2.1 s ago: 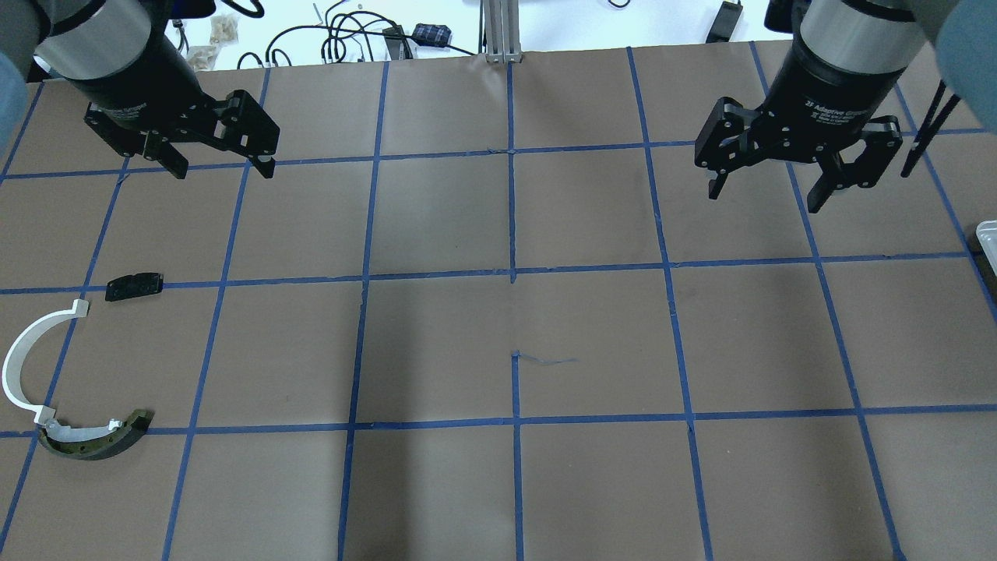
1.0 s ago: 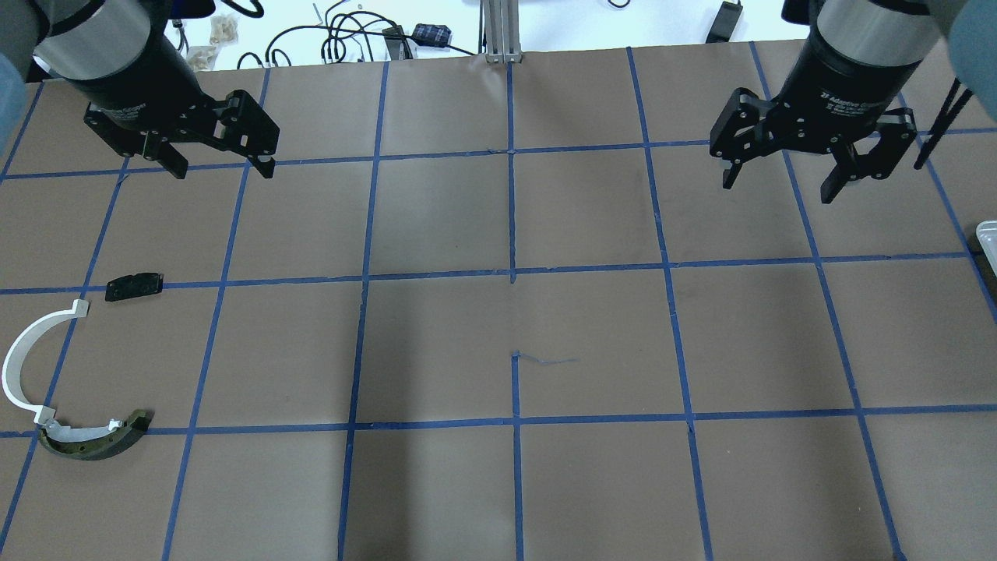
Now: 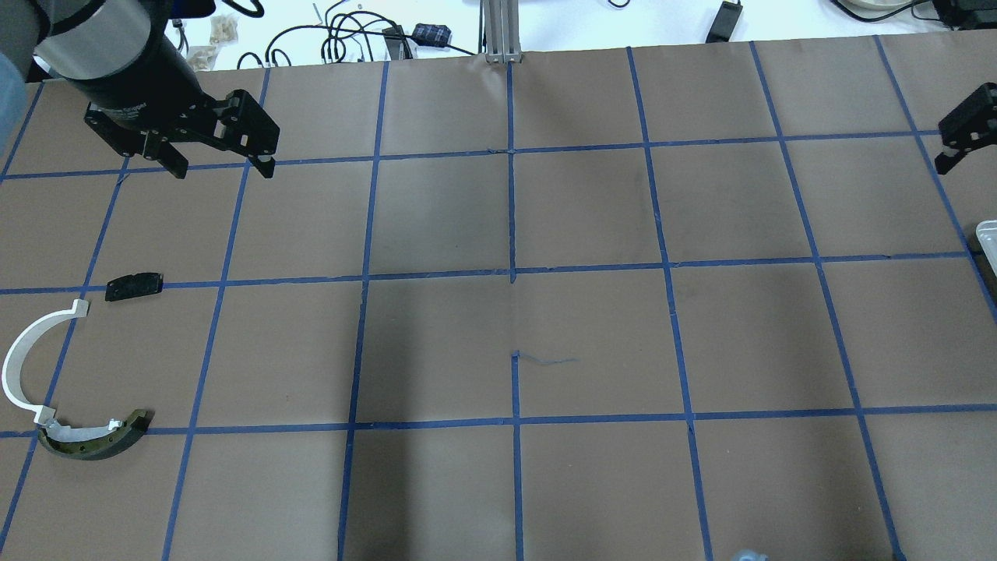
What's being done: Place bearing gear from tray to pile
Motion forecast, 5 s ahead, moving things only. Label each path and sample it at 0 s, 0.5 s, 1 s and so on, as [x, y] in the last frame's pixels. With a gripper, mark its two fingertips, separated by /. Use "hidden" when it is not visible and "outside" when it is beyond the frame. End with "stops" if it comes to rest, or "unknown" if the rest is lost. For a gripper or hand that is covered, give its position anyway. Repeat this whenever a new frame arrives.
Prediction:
small black bearing gear: hidden hidden hidden hidden hidden hidden hidden hidden [845, 185] [631, 225] [540, 285]
robot's right gripper: outside outside outside outside outside outside outside outside [820, 172]/[835, 169] [616, 228]/[632, 226] [534, 298]/[548, 297]

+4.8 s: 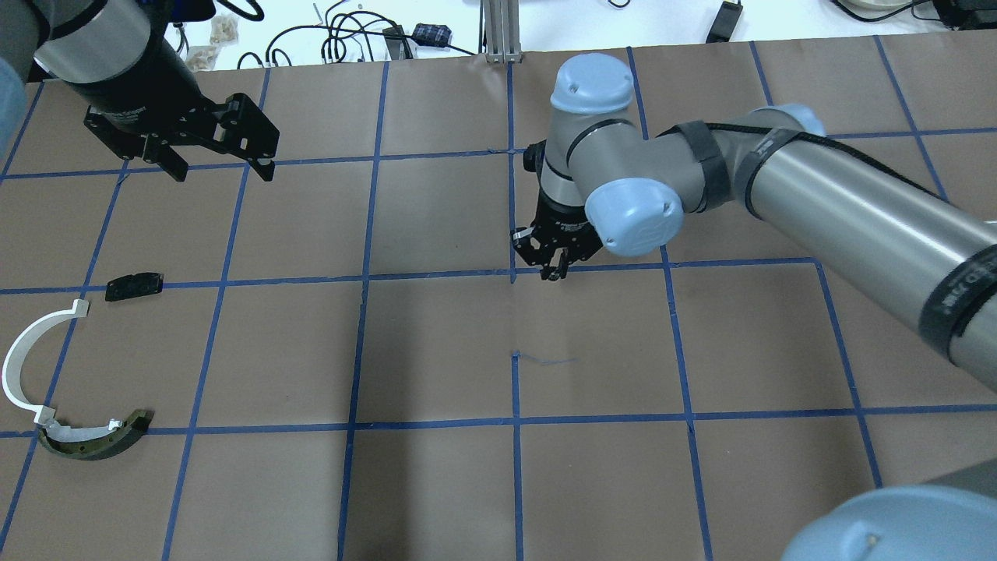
small black bearing gear: [550, 274] [520, 306] [500, 327] [500, 327] [500, 327] [500, 327] [500, 327] [500, 327] [500, 327] [500, 327] [421, 293]
robot's left gripper: [188, 175]/[267, 174] [188, 174]/[267, 174] [187, 176]/[267, 176] [260, 214]/[335, 212] [412, 290]/[478, 286] [454, 310]/[513, 308] [459, 333]/[515, 332] [465, 338]/[515, 337] [476, 334]/[511, 333] [486, 329]/[503, 328] [448, 293]/[462, 293]
robot's right gripper: [552, 279]/[567, 277] [510, 325]/[524, 324] [506, 311]/[541, 308] [638, 220]/[697, 225] [848, 194]/[917, 202] outside outside outside outside outside outside

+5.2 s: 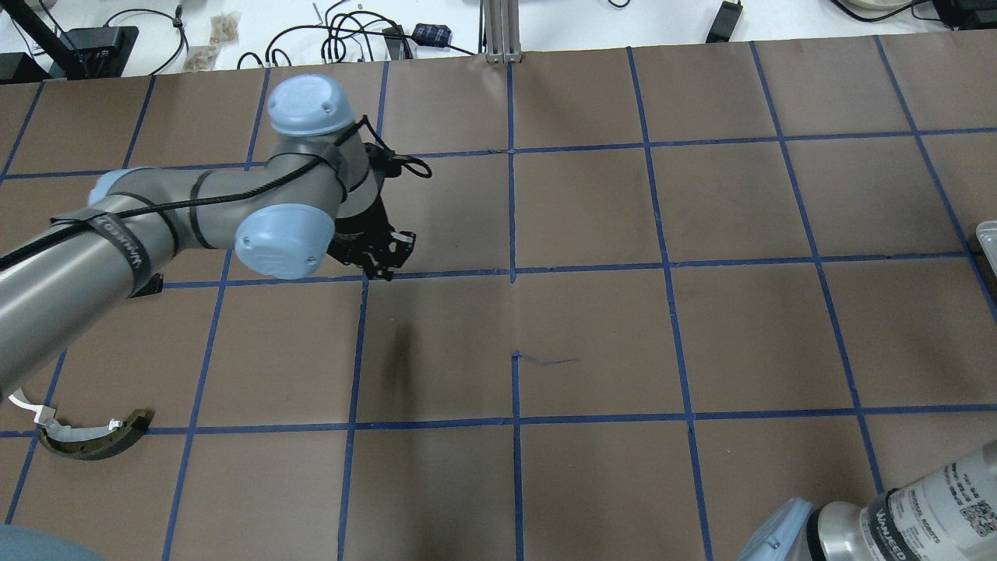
small black bearing gear: [379, 274] [226, 295] [188, 307] [146, 324] [148, 326] [148, 326] [148, 326] [148, 326] hidden hidden hidden
small black bearing gear: hidden hidden hidden [586, 280] [509, 323] [494, 330] [489, 332] stops
robot's left gripper: [378, 276]/[393, 277] [219, 293]/[232, 296] [148, 316]/[161, 318] [139, 324]/[151, 326] [125, 303]/[148, 307] [173, 257]/[211, 256] [274, 245]/[316, 241] [404, 277]/[445, 273] [462, 310]/[501, 306] [469, 328]/[507, 324] [472, 331]/[505, 328]
robot's right gripper: outside outside [784, 212]/[800, 216] [590, 277]/[605, 281] [509, 323]/[522, 328] [491, 308]/[515, 317] [532, 222]/[588, 242] [657, 174]/[726, 192] [725, 172]/[805, 185] [742, 193]/[827, 202] [738, 198]/[825, 202]

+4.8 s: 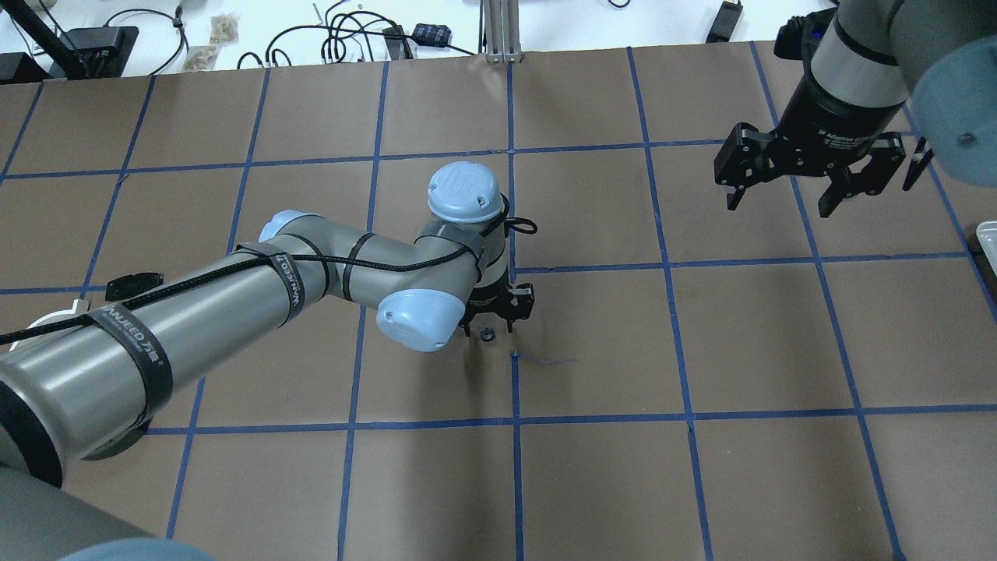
small black bearing gear: [486, 333] [486, 333] [385, 321] [273, 306] [170, 309] [161, 315] [163, 321] hidden hidden hidden [154, 337]
robot's left gripper: [469, 330]/[507, 327] [481, 331]/[495, 330] [440, 307]/[455, 306] [265, 289]/[279, 291] [157, 311]/[170, 312] [159, 314]/[171, 315] [161, 318]/[173, 319] [142, 293]/[187, 297] [152, 288]/[204, 290] [143, 325]/[192, 323] [150, 327]/[196, 326]
robot's right gripper: [737, 203]/[823, 209] [736, 200]/[822, 203] [726, 202]/[812, 204] stops

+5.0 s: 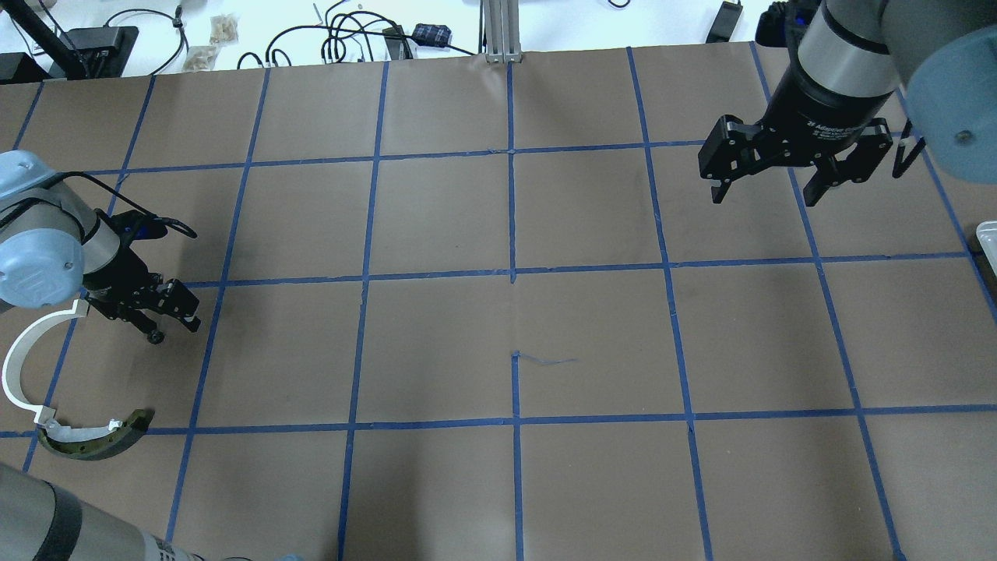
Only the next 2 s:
robot's left gripper: [150, 328]/[196, 326] [156, 320]/[182, 319] [163, 271]/[209, 275] [199, 183]/[267, 188] [200, 183]/[281, 185]

